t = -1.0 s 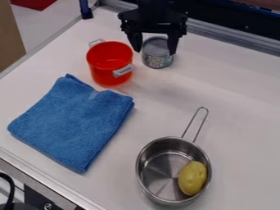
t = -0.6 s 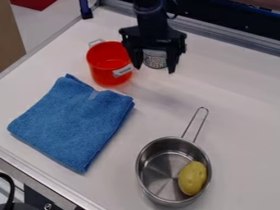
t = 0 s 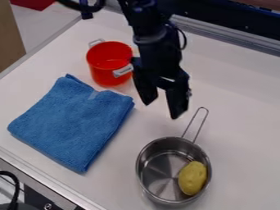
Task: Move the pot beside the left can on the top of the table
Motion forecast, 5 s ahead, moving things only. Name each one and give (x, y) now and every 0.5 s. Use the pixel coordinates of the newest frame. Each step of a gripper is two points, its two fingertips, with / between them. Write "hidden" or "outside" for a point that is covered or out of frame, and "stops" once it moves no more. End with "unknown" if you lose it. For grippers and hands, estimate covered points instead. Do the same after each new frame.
silver pan with wire handle: (174, 169) (174, 169) (174, 169) (174, 169) (177, 172) (193, 156) (214, 125) (227, 83) (229, 61) (226, 55) (221, 53)
yellow potato: (192, 178) (192, 178) (192, 178) (192, 178) (196, 180) (206, 161) (218, 124) (220, 86) (229, 69) (232, 63) (228, 60)
black robot gripper: (147, 104)/(175, 118) (150, 128)/(174, 150) (143, 138)/(165, 161) (141, 142)/(162, 166) (150, 153)/(163, 167) (165, 146)/(171, 149) (184, 127)/(189, 126) (194, 91)/(200, 89) (199, 72)/(206, 69) (200, 67)/(207, 63) (197, 64)/(204, 59)

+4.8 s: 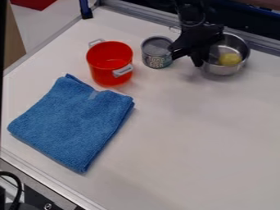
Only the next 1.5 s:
yellow potato: (229, 61) (226, 60) (219, 54) (214, 48)
black robot gripper: (198, 66)/(205, 61) (194, 60)/(202, 55) (187, 62)/(208, 51) (175, 54)/(205, 43)

